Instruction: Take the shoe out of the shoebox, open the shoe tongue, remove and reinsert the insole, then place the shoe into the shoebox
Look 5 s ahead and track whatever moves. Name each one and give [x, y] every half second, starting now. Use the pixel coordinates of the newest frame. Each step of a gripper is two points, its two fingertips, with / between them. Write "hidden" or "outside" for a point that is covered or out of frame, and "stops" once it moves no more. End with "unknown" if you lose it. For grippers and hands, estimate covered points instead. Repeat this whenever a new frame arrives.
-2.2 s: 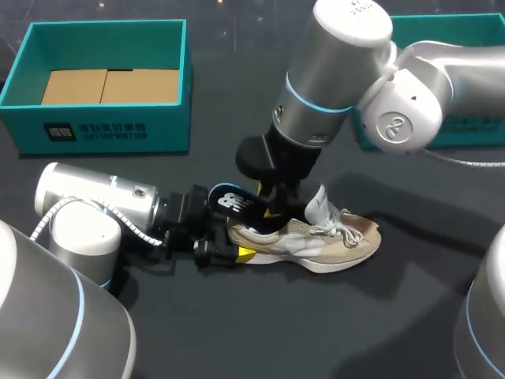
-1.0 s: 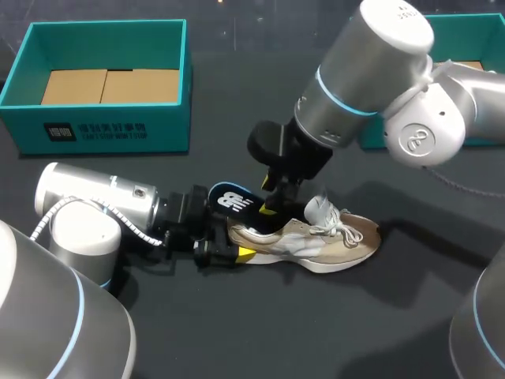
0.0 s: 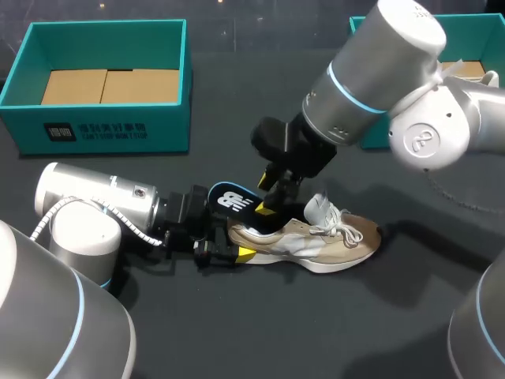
black and blue insole: [270, 217] [270, 217] [270, 217] [270, 217] [266, 215] [256, 200] [247, 186] [247, 171] [255, 151] [272, 136] [289, 139]
robot's right gripper: [259, 214]/[261, 193] [264, 213]/[264, 199] [260, 216]/[259, 205] [254, 216]/[253, 209] [251, 215]/[251, 214] [240, 195]/[239, 193] [231, 186]/[231, 185] [228, 154]/[227, 153] [232, 146]/[231, 145] [266, 121]/[265, 120] [274, 122]/[273, 121]

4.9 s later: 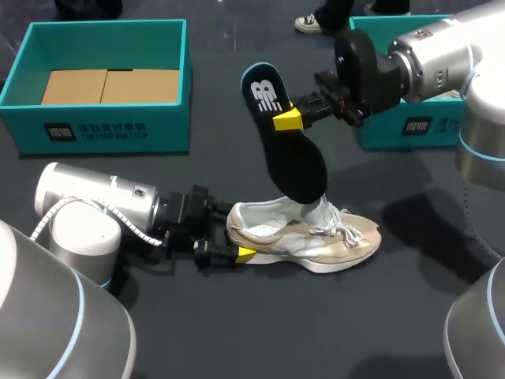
black and blue insole: [286, 137] [301, 146] [316, 154] [331, 162] [336, 169] [343, 185] [347, 194] stops
robot's left gripper: [255, 223]/[254, 254] [255, 223]/[254, 254] [255, 223]/[254, 254] [255, 223]/[254, 254] [255, 223]/[254, 254] [255, 223]/[254, 254] [255, 223]/[254, 254] [250, 223]/[249, 257] [234, 218]/[236, 252] [223, 214]/[225, 249] [222, 211]/[223, 246]
robot's right gripper: [273, 126]/[272, 124] [301, 112]/[300, 110] [317, 124]/[317, 123] [323, 145]/[322, 144] [326, 149]/[326, 148] [333, 167]/[333, 166] [338, 175]/[338, 174] stops

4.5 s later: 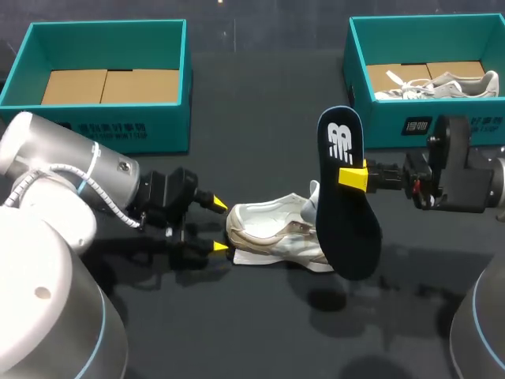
robot's left gripper: [223, 214]/[225, 249] [222, 211]/[223, 246] [219, 201]/[218, 236] [229, 196]/[231, 233] [231, 194]/[234, 231] [242, 191]/[244, 227] [269, 179]/[271, 214] [281, 185]/[285, 217] [285, 204]/[286, 224] [289, 216]/[290, 218] [287, 205]/[286, 206]

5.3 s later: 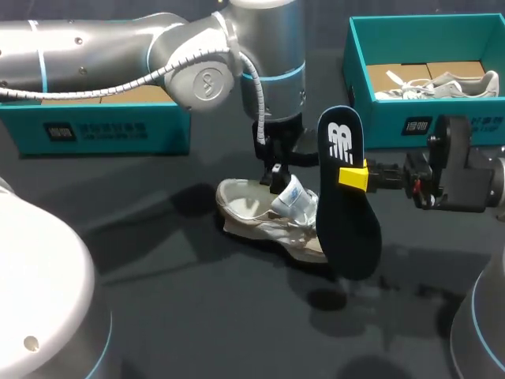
beige and white sneaker: [290, 222] [282, 217] [273, 218] [269, 222] [269, 231] [274, 237] [278, 243] stops
black and blue insole: [347, 195] [347, 195] [347, 195] [347, 195] [347, 195] [347, 195] [347, 195] [347, 195] [347, 195] [353, 178] [360, 162]
robot's left gripper: [283, 200]/[282, 201] [280, 193]/[279, 194] [280, 194]/[279, 194] [275, 198]/[273, 198] [278, 210]/[276, 210] [281, 222]/[280, 222] [292, 227]/[288, 227] [327, 208]/[295, 212] [327, 181]/[283, 193] [320, 148]/[281, 169] [305, 133]/[274, 160]
robot's right gripper: [338, 176]/[338, 175] [338, 176]/[338, 175] [338, 176]/[338, 175] [338, 176]/[338, 175] [338, 176]/[338, 175] [338, 176]/[338, 175] [338, 176]/[338, 175] [338, 176]/[338, 175] [338, 176]/[338, 175] [340, 175]/[340, 173] [361, 131]/[361, 131]

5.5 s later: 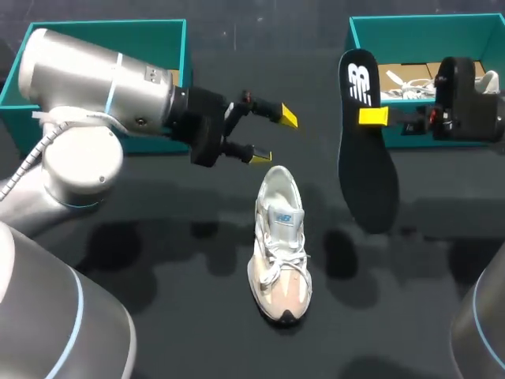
black and blue insole: [366, 145] [361, 140] [356, 135] [349, 134] [340, 134] [332, 132] [328, 132] [325, 132] [308, 133] [282, 128] [281, 116]
robot's left gripper: [294, 126]/[272, 156] [275, 117]/[266, 150] [288, 112]/[283, 145] [293, 112]/[288, 145] [308, 117]/[304, 136] [319, 116]/[316, 130] [328, 119]/[325, 130] [330, 127]/[330, 129] [308, 129]/[308, 131] [282, 127]/[281, 130] [283, 119]/[282, 122]
robot's right gripper: [358, 118]/[358, 118] [350, 111]/[350, 111] [346, 103]/[346, 103] [342, 102]/[342, 103] [328, 102]/[328, 104] [322, 101]/[322, 103] [320, 103]/[320, 105] [319, 104]/[319, 106] [334, 98]/[329, 120] [351, 99]/[343, 132] [351, 99]/[343, 132]

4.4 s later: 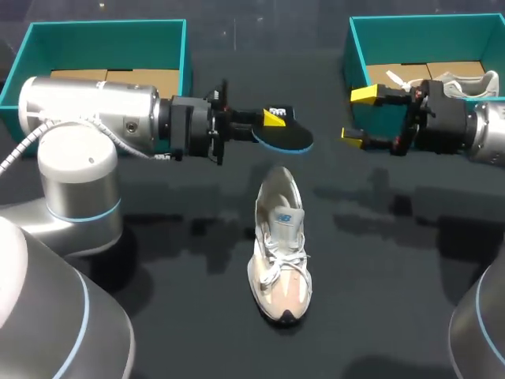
black and blue insole: [282, 130] [281, 121] [279, 95] [276, 82] [278, 99] [279, 116] [283, 126] [288, 131] [293, 135] stops
robot's left gripper: [284, 127]/[283, 130] [282, 123]/[282, 126] [281, 104]/[281, 107] [278, 91]/[277, 93] [277, 95]/[276, 95] [281, 109]/[281, 108] [287, 122]/[287, 120] [293, 124]/[293, 122] [298, 125]/[298, 123] stops
robot's right gripper: [350, 99]/[342, 131] [351, 99]/[343, 132] [351, 99]/[343, 132] [351, 99]/[343, 132] [351, 99]/[343, 132] [351, 99]/[343, 132] [351, 99]/[343, 132] [347, 93]/[350, 124] [329, 80]/[351, 108] [309, 75]/[346, 99] [282, 79]/[330, 95]

